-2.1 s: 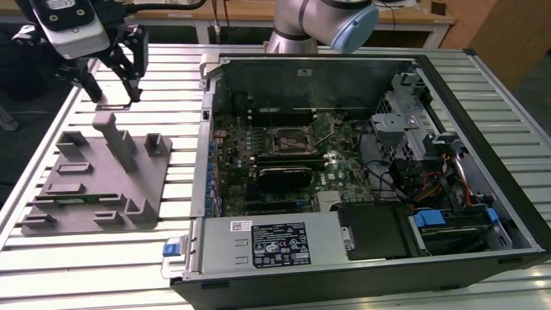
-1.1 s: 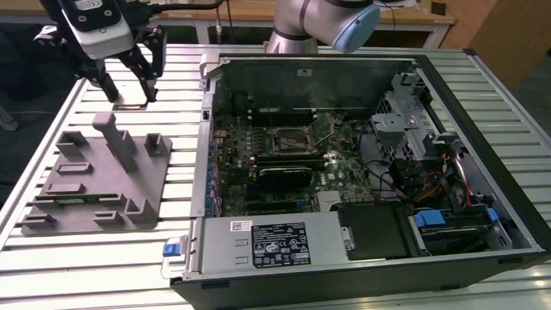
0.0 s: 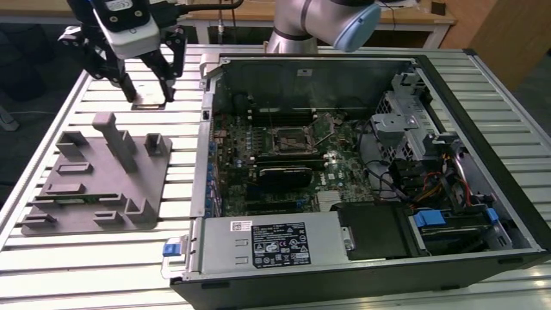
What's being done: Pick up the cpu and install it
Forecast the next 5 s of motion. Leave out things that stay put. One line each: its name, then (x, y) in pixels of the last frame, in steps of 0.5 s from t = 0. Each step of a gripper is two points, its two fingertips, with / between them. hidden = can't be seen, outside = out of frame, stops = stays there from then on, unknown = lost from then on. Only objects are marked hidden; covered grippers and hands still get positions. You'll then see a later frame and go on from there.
silver CPU chip: (148, 96) (156, 96) (164, 96) (172, 96) (180, 96) (188, 96) (196, 96) (205, 96) (213, 96) (221, 96) (230, 96)
gripper: (171, 102)/(138, 103) (178, 102)/(146, 103) (186, 102)/(154, 103) (194, 102)/(162, 103) (201, 102)/(170, 102) (209, 102)/(177, 102) (217, 101)/(185, 102) (224, 101)/(193, 102) (232, 101)/(201, 102) (240, 101)/(209, 102) (248, 101)/(217, 102)

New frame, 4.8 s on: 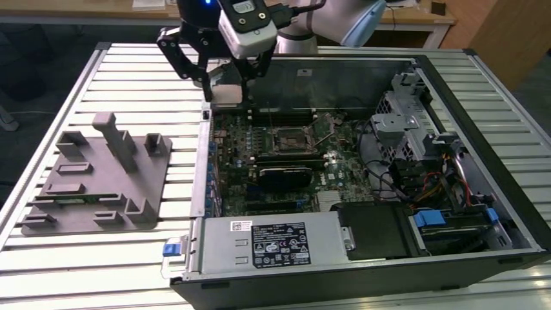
silver CPU chip: (226, 96) (234, 96) (243, 96) (251, 96) (257, 96) (263, 96) (269, 96) (275, 96) (278, 98) (281, 100) (283, 102)
gripper: (245, 101)/(214, 102) (252, 101)/(222, 102) (260, 101)/(230, 102) (268, 101)/(238, 102) (275, 101)/(245, 102) (282, 101)/(252, 101) (287, 101)/(257, 101) (291, 101)/(261, 102) (294, 102)/(264, 103) (296, 105)/(266, 106) (297, 108)/(269, 109)

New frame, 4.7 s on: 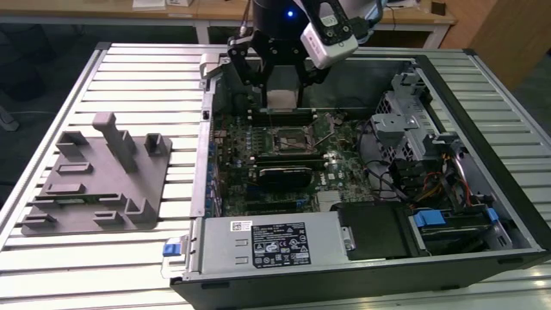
silver CPU chip: (282, 101) (284, 103) (286, 106) (288, 108) (291, 110) (293, 111) (295, 113) stops
gripper: (296, 106)/(267, 107) (298, 109)/(269, 110) (300, 111)/(271, 112) (302, 113)/(274, 114) (304, 114)/(276, 115) (306, 116)/(279, 116) (307, 117)/(280, 118) stops

